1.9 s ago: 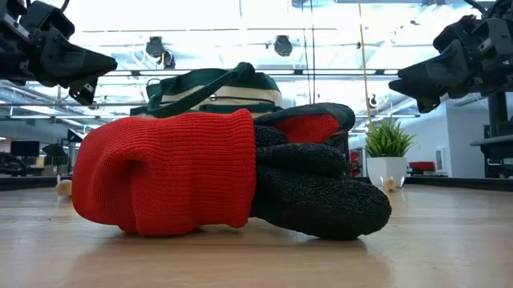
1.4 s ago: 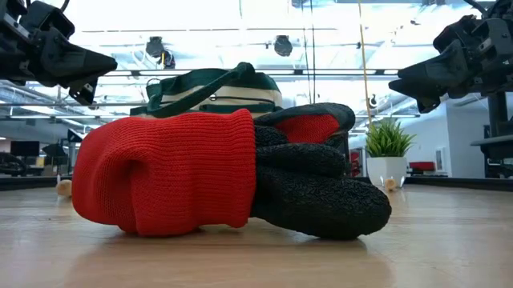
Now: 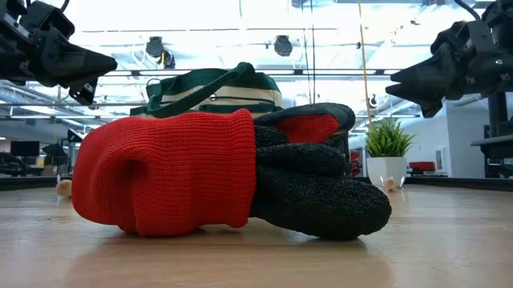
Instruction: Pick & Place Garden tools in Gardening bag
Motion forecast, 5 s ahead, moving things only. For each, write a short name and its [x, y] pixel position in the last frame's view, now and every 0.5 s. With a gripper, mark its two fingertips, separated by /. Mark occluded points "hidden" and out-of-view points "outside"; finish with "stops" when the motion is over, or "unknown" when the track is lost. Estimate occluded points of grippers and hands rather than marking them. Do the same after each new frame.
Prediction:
robot's left gripper: [117, 65]/[115, 63] [121, 65]/[120, 63] [124, 71]/[122, 69] [123, 75]/[122, 74] [123, 77]/[122, 75] stops
robot's right gripper: [391, 97]/[387, 107] [391, 97]/[387, 107] [386, 61]/[383, 74] [394, 4]/[388, 19] outside outside outside outside/[474, 2] outside outside outside

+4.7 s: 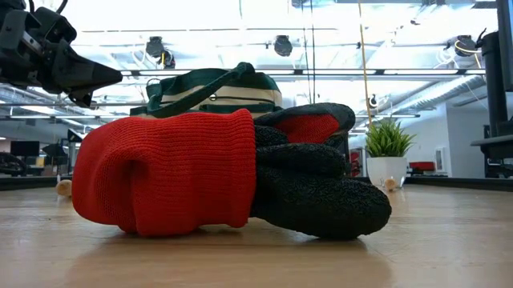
green spray bottle: hidden hidden hidden hidden hidden hidden hidden hidden hidden [400, 40] [261, 2]

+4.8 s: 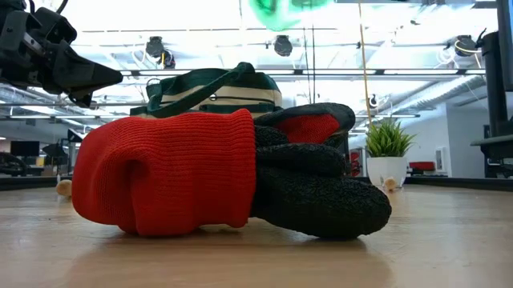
green spray bottle: [290, 3] [230, 0] [228, 2] [220, 4] [220, 8] [204, 0] [211, 3] [218, 5] [223, 9] [226, 14] [228, 19]
robot's left gripper: [123, 80]/[121, 79] [123, 80]/[121, 79] [123, 80]/[122, 78] [124, 67]/[123, 65] outside outside outside outside outside outside [247, 5]/outside

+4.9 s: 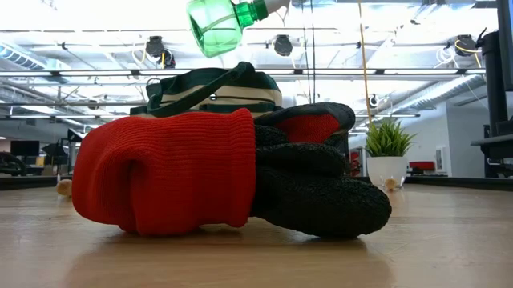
green spray bottle: [229, 18] [224, 20] [219, 21] [217, 22] [217, 23] [218, 25] [207, 29] [196, 27] [216, 21] [231, 37] [230, 42]
robot's left gripper: outside [255, 8]/outside [258, 17]/[261, 8] [253, 24]/[257, 18] [256, 23]/[258, 18] [256, 21]/[258, 16] [245, 28]/[248, 22] [234, 30]/[236, 23] [256, 12]/[259, 1] [269, 33]/[274, 22] [250, 30]/[254, 17]

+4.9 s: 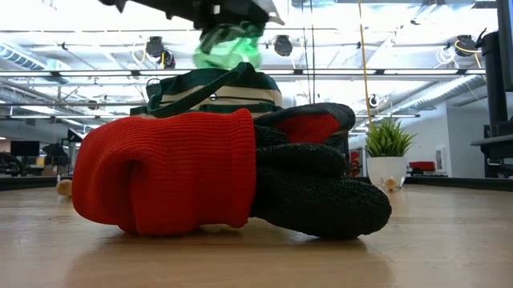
green spray bottle: [232, 40] [219, 51] [205, 63] [199, 65] [197, 68] [189, 83] [181, 81] [176, 79] [177, 83] [179, 94] [180, 104]
green and beige gardening bag: [206, 134] [204, 134] [202, 134] [201, 134] [201, 134] [199, 134] [188, 134] [181, 134] stops
robot's left gripper: [261, 32]/[265, 19] [227, 36]/[230, 22] [227, 54]/[231, 42] [230, 47]/[234, 34] [229, 71]/[233, 61] [226, 82]/[230, 72] [208, 78]/[211, 69] [206, 77]/[208, 68] [204, 79]/[208, 71] [206, 73]/[209, 65] [201, 85]/[203, 81]

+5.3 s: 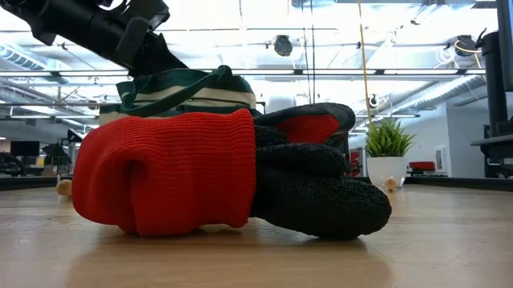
red and black gloves: [228, 172] [228, 172] [228, 172] [228, 172] [228, 172] [228, 172] [228, 172] [228, 172] [241, 167] [256, 162] [265, 160]
robot's left gripper: [201, 85]/[203, 81] [196, 17]/[201, 7] outside outside outside outside outside stops
robot's right gripper: outside outside outside outside outside outside outside/[231, 2] outside/[231, 39] [248, 107]/[223, 132] [315, 197]/[291, 199] [325, 167]/[323, 168]

